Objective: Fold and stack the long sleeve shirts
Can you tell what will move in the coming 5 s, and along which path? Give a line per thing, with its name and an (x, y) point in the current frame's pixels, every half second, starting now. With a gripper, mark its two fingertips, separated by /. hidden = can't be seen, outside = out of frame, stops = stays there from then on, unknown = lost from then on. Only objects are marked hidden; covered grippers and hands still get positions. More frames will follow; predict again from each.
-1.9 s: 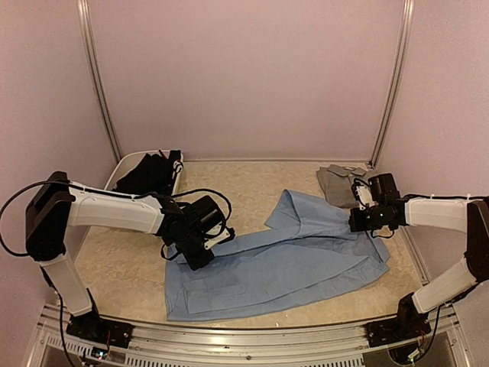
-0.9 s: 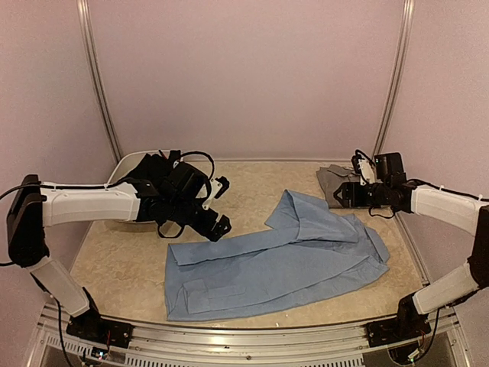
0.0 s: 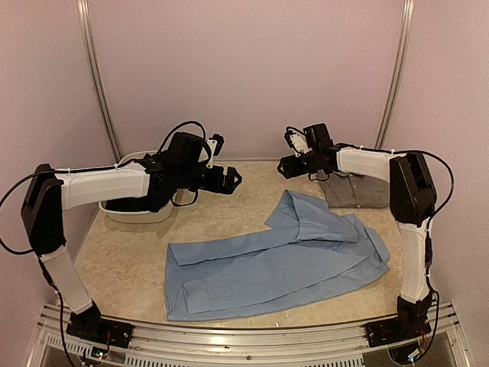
robot's left gripper: (214, 175)/(241, 180) (232, 250)/(249, 270) (237, 236)/(259, 259) (230, 207)/(257, 222) (223, 204)/(251, 216) (221, 198)/(248, 200) (273, 205)/(290, 196) (290, 208)/(301, 192) (297, 208)/(299, 202) (303, 194)/(303, 194) (317, 198)/(317, 198)
robot's right gripper: (279, 170)/(296, 165) (270, 158)/(287, 154) (278, 171)/(295, 167) (283, 188)/(300, 181) (292, 202)/(295, 199) (308, 185)/(308, 185) (310, 199)/(310, 198) (314, 197)/(314, 197) (317, 203)/(317, 203) (323, 213)/(323, 213) (320, 224)/(341, 218)

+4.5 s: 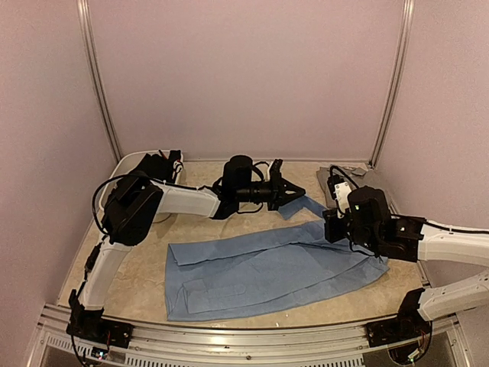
robot's left gripper: (304, 193)/(304, 193) (318, 197)/(318, 197) (318, 208)/(319, 209) (317, 214)/(317, 214) (317, 216)/(318, 216) (305, 224)/(313, 228) (273, 223)/(289, 252) (266, 202)/(278, 238) (287, 226)/(296, 262) (283, 238)/(292, 258) (289, 240)/(290, 244)
robot's right gripper: (323, 214)/(323, 214) (320, 224)/(342, 219) (328, 217)/(351, 212) (315, 231)/(335, 222) (311, 230)/(327, 221) (320, 221)/(320, 221) (315, 226)/(315, 226) (311, 234)/(311, 234) (311, 234)/(311, 234) stops

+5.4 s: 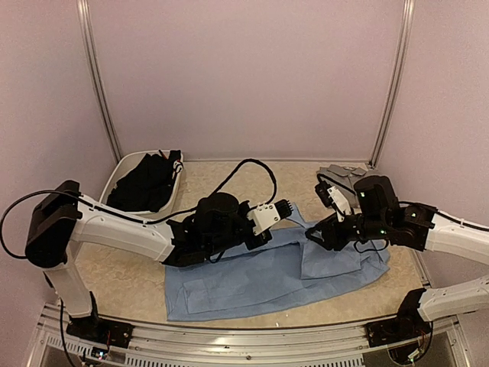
robot's left gripper: (277, 214)/(278, 215) (268, 190)/(268, 190) (253, 190)/(253, 191) (225, 205)/(225, 205) (208, 223)/(208, 223) (196, 240)/(196, 241) (198, 242)/(199, 246) (197, 242)/(202, 260) (189, 237)/(199, 271) (220, 225)/(241, 251) (216, 255)/(236, 275)
robot's right gripper: (307, 234)/(316, 228) (318, 224)/(336, 217) (324, 227)/(342, 226) (322, 228)/(340, 227) (321, 227)/(339, 225) (320, 228)/(338, 226) (320, 228)/(338, 227) (321, 229)/(338, 227) (323, 228)/(341, 226) (338, 231)/(359, 231) (329, 240)/(349, 241)

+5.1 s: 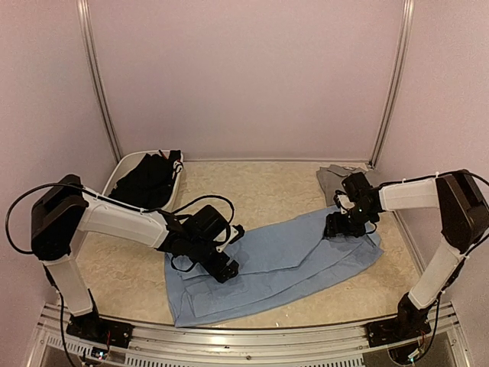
blue long sleeve shirt: (270, 268) (248, 265) (258, 259) (267, 256) (267, 256) (267, 255) (267, 246) (267, 241) stops
robot's left gripper: (215, 256)/(236, 275) (206, 266)/(230, 283) (233, 269)/(257, 283) (263, 253)/(287, 265) (227, 223)/(253, 231) (225, 220)/(252, 228) (218, 224)/(247, 232) (208, 228)/(237, 237) (217, 246)/(239, 271) (221, 255)/(222, 292) (218, 269)/(211, 299)
robot's right gripper: (325, 235)/(344, 235) (270, 211)/(288, 208) (264, 192)/(281, 186) (271, 189)/(288, 179) (292, 183)/(311, 173) (288, 207)/(307, 200) (270, 189)/(287, 183) (278, 185)/(295, 178) (285, 217)/(304, 202) (285, 291)/(299, 269) (286, 302)/(302, 283)

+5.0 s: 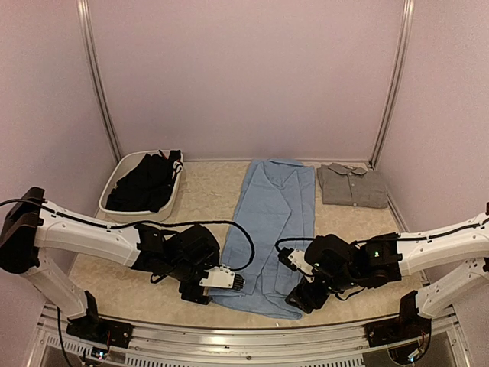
blue long sleeve shirt: (268, 242) (268, 242) (269, 242) (268, 242) (268, 244) (267, 245) (267, 245) (264, 248) (267, 239) (269, 231) (270, 221)
robot's left gripper: (218, 268)/(211, 298) (220, 280)/(212, 302) (226, 290)/(223, 299) (223, 297)/(223, 298) (222, 300)/(221, 300) (219, 302)/(219, 303) (218, 304)/(218, 305) (213, 309)/(212, 310) (229, 272)/(229, 273) (240, 239)/(240, 239) (244, 218)/(244, 218)
robot's right gripper: (286, 302)/(302, 283) (286, 304)/(302, 286) (291, 318)/(305, 298) (293, 323)/(305, 306) (283, 325)/(293, 304) (280, 327)/(286, 308) (279, 319)/(280, 316) (278, 323)/(278, 323) (286, 295)/(286, 295) (297, 257)/(297, 257) (296, 234)/(296, 234)

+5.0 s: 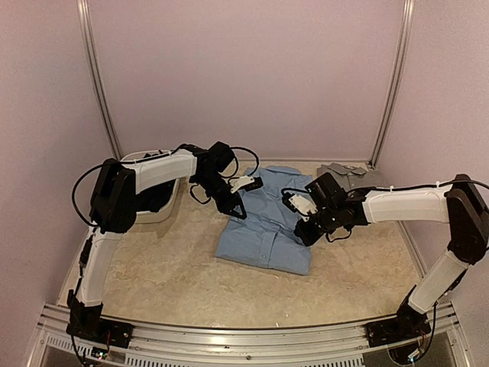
robot's left gripper: (244, 218)/(244, 218) (244, 216)/(245, 217) (238, 209)/(244, 215) (223, 195)/(236, 205) (241, 212)/(254, 225) (242, 232)/(253, 245) (240, 232)/(253, 245) (239, 233)/(254, 245) (236, 211)/(260, 227) (209, 216)/(233, 230) (215, 236)/(232, 256)
robot's right gripper: (296, 234)/(296, 234) (295, 231)/(295, 231) (296, 225)/(304, 218) (298, 215)/(310, 207) (300, 233)/(314, 229) (303, 236)/(312, 234) (307, 228)/(308, 228) (308, 220)/(308, 220) (302, 218)/(321, 208) (276, 255)/(290, 234) (283, 268)/(295, 247)

